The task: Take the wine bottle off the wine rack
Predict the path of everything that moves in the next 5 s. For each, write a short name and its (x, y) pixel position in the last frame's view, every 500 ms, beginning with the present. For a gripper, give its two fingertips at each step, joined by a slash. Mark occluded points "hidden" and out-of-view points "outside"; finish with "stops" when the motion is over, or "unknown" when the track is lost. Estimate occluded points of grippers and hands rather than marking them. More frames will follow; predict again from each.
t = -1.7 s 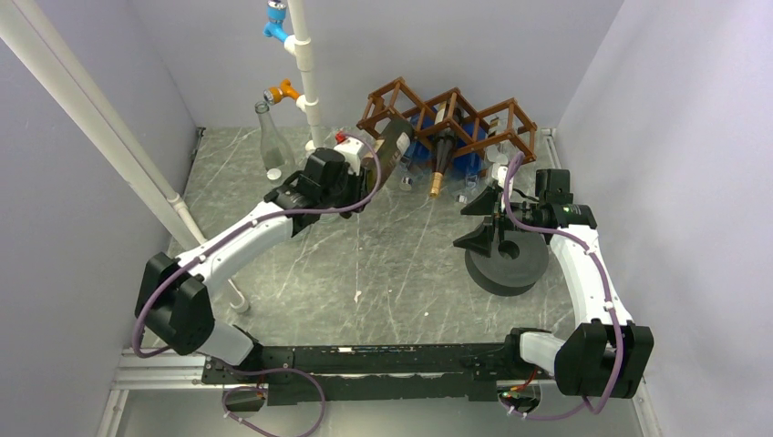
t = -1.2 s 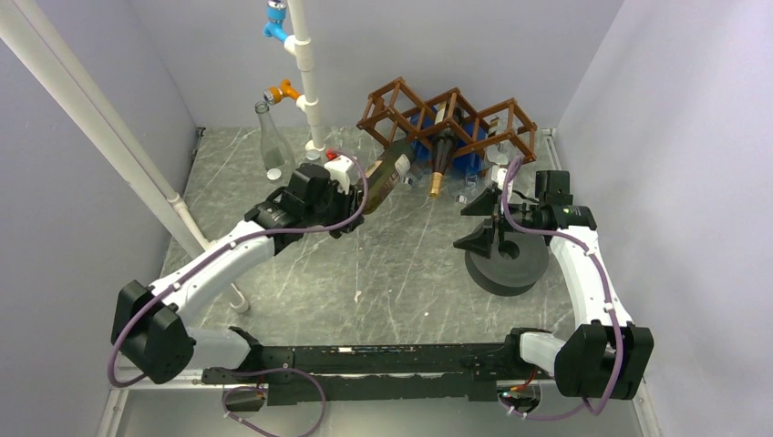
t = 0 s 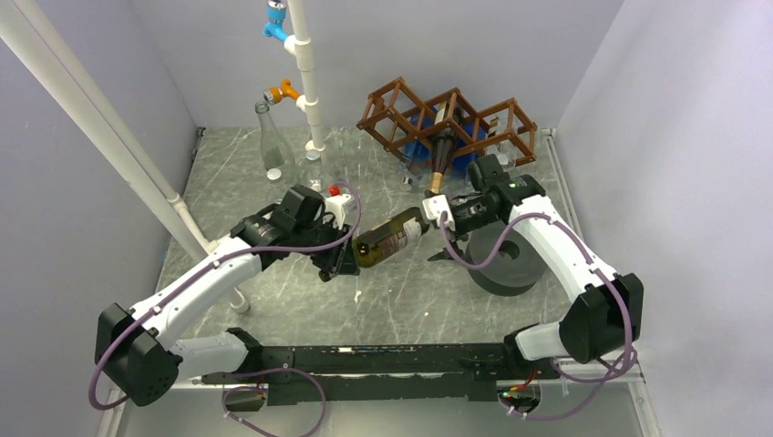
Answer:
dark green wine bottle: (383, 241) (391, 254) (397, 263) (400, 264) (406, 263) (415, 256) (423, 251) (427, 243) stops
robot's left gripper: (351, 268)/(359, 271) (360, 279)/(367, 282) (366, 283)/(373, 286) (368, 285)/(375, 287) (370, 274)/(384, 280) (366, 241)/(382, 257) (353, 207)/(373, 228) (351, 197)/(370, 226) (360, 197)/(378, 227) (376, 200)/(393, 233) (396, 206)/(411, 236)
robot's right gripper: (428, 260)/(416, 222) (406, 270)/(389, 235) (406, 284)/(389, 252) (404, 283)/(391, 256) (406, 285)/(393, 258) (416, 279)/(406, 251) (421, 272)/(414, 244) (424, 268)/(418, 240) stops

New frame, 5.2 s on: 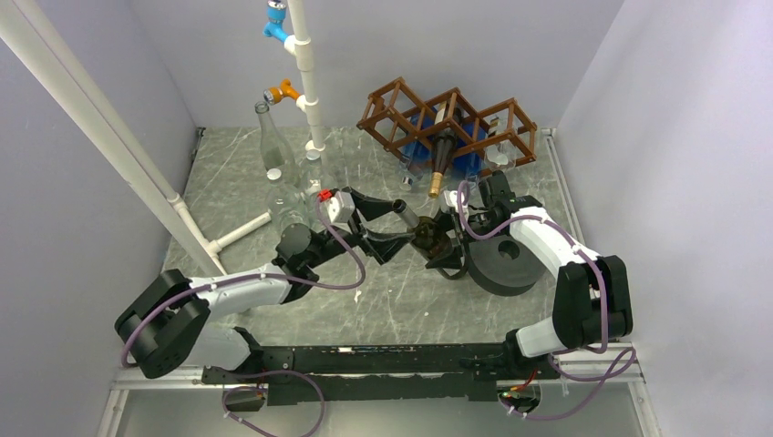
dark green wine bottle: (430, 240) (430, 240) (430, 240) (430, 240) (428, 241) (413, 246) (382, 245) (356, 218) (351, 193) (353, 176) (355, 166)
robot's left gripper: (400, 204)/(414, 233) (408, 201)/(420, 222) (414, 202)/(420, 214) (417, 204)/(422, 213) (415, 204)/(421, 213) (411, 205)/(417, 214) (395, 198)/(402, 208) (364, 168)/(373, 176) (357, 140)/(367, 147) (361, 128)/(370, 133) (359, 116)/(369, 121)

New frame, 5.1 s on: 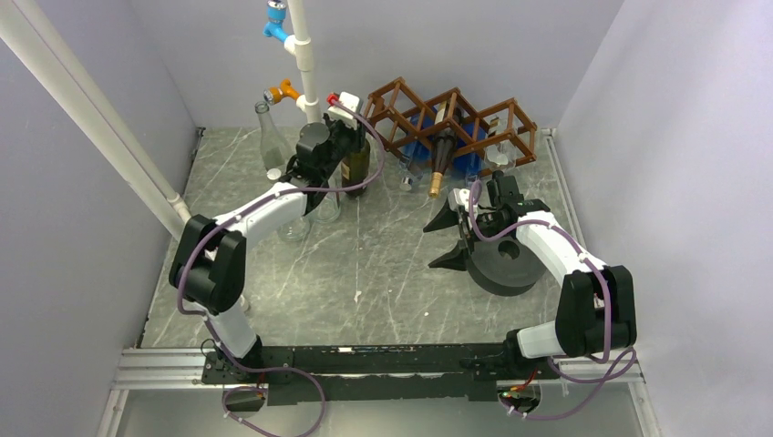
robot's left gripper: (357, 115)/(367, 120) (351, 114)/(362, 117) (346, 110)/(357, 113) (345, 109)/(356, 111) (344, 113)/(354, 115) (337, 109)/(355, 113) (322, 96)/(358, 104) (327, 109)/(360, 120) (334, 136)/(361, 145) (347, 165)/(368, 179) (350, 185)/(368, 201)
robot's right gripper: (429, 264)/(424, 231) (429, 264)/(424, 231) (429, 265)/(424, 232) (429, 265)/(424, 232) (429, 265)/(424, 232) (429, 265)/(424, 232) (431, 264)/(426, 231) (439, 262)/(436, 227) (465, 246)/(472, 210) (479, 229)/(495, 201) (498, 186)/(526, 185)

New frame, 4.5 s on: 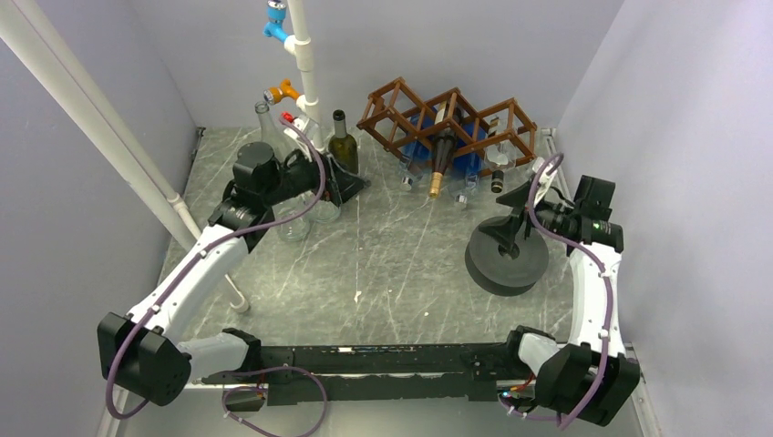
robot's left gripper: (348, 168)/(369, 182) (350, 185)/(368, 201) (350, 187)/(368, 202) (351, 188)/(369, 204) (354, 191)/(370, 206) stops
robot's right gripper: (480, 226)/(497, 200) (500, 184)/(528, 184) (501, 178)/(527, 182) (494, 185)/(519, 184) (495, 186)/(520, 185) (496, 184)/(519, 187) (493, 173)/(513, 183) (484, 172)/(500, 181) (484, 171)/(495, 178) stops

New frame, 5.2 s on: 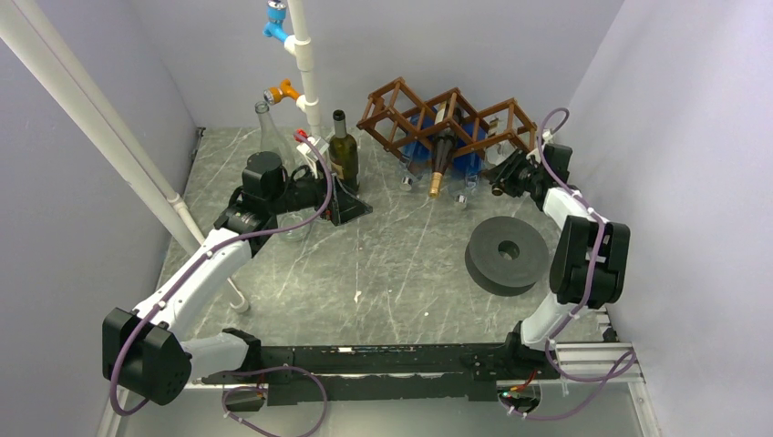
clear square bottle with black cap: (499, 151) (500, 158) (502, 164) (504, 170) (506, 177) (505, 185) (500, 189) (489, 186) (443, 186) (404, 225) (399, 248)
robot's left gripper: (355, 194)/(371, 208) (355, 194)/(371, 208) (355, 194)/(371, 208) (355, 194)/(371, 208) (355, 194)/(371, 208) (355, 193)/(371, 209) (360, 194)/(374, 213) (369, 205)/(380, 233) (365, 213)/(375, 253) (374, 226)/(382, 269) (391, 240)/(393, 280)
robot's right gripper: (484, 175)/(491, 180) (486, 184)/(492, 190) (487, 193)/(493, 199) (491, 197)/(497, 203) (494, 203)/(499, 209) (495, 216)/(500, 222) (491, 225)/(497, 230) (485, 228)/(491, 231) (457, 229)/(463, 228) (431, 258)/(435, 254) (424, 272)/(428, 267)

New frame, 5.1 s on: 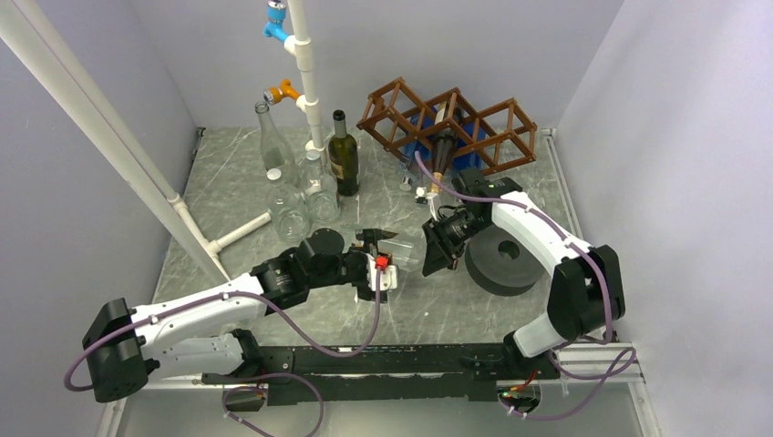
clear square bottle with black cap: (399, 251) (396, 264) (394, 269) (394, 272) (392, 275) (384, 278) (375, 282) (381, 285) (391, 284) (396, 283) (400, 285)
robot's left gripper: (391, 238)/(394, 278) (393, 242)/(394, 279) (392, 242)/(392, 278) (392, 247)/(392, 273) (389, 258)/(389, 283) (382, 262)/(385, 288) (377, 268)/(383, 294) (384, 275)/(392, 301) (395, 272)/(404, 297) (402, 272)/(411, 296) (404, 273)/(412, 298)
robot's right gripper: (423, 273)/(427, 268) (422, 280)/(425, 275) (422, 283)/(424, 279) (421, 285)/(423, 281) (420, 289)/(421, 281) (425, 290)/(422, 274) (437, 287)/(427, 258) (438, 285)/(423, 244) (429, 282)/(412, 241) (421, 276)/(408, 244) (415, 265)/(411, 254)

